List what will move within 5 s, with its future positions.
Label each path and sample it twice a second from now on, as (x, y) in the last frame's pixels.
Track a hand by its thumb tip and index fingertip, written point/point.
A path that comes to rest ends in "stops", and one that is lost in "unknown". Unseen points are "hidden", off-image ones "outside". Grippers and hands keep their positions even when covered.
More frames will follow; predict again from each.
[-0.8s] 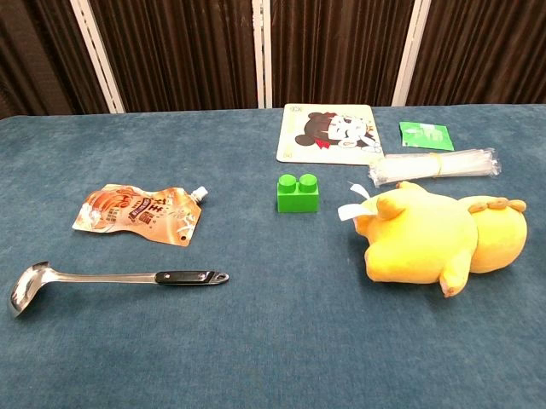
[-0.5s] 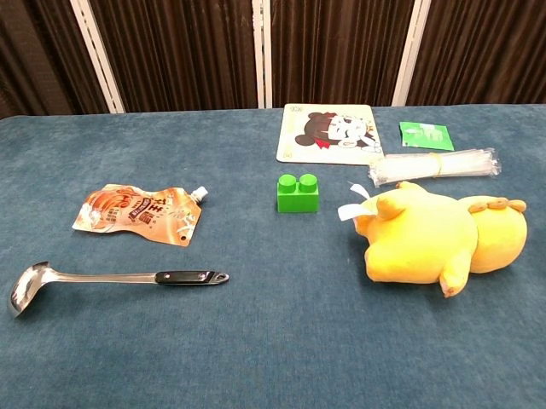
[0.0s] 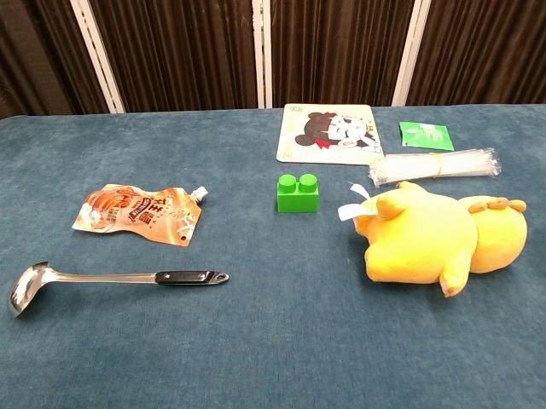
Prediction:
yellow plush toy: (437, 236) (437, 236) (437, 236) (437, 236) (436, 236) (437, 234) (435, 234) (432, 236) (434, 237) (444, 230) (460, 216)
right robot hand: outside outside (538, 182)/(494, 134) (473, 217)/(423, 173) (455, 226)/(408, 183) (466, 225)/(420, 185) (470, 231)/(428, 188) (443, 241)/(401, 192) (429, 245)/(390, 194) (451, 238)/(418, 192) (488, 217)/(453, 169)

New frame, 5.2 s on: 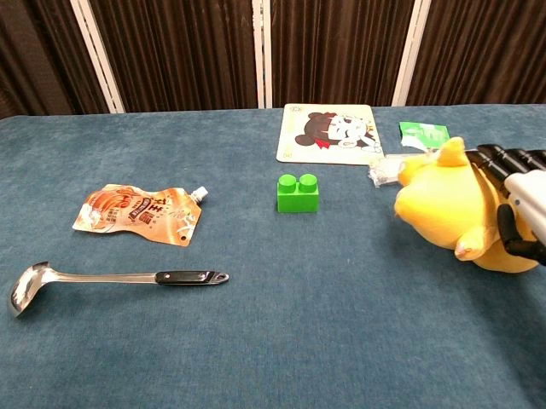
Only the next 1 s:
yellow plush toy: (467, 209) (450, 222) (451, 223)
right robot hand: (504, 206)/(466, 155) (544, 166)/(503, 112) outside

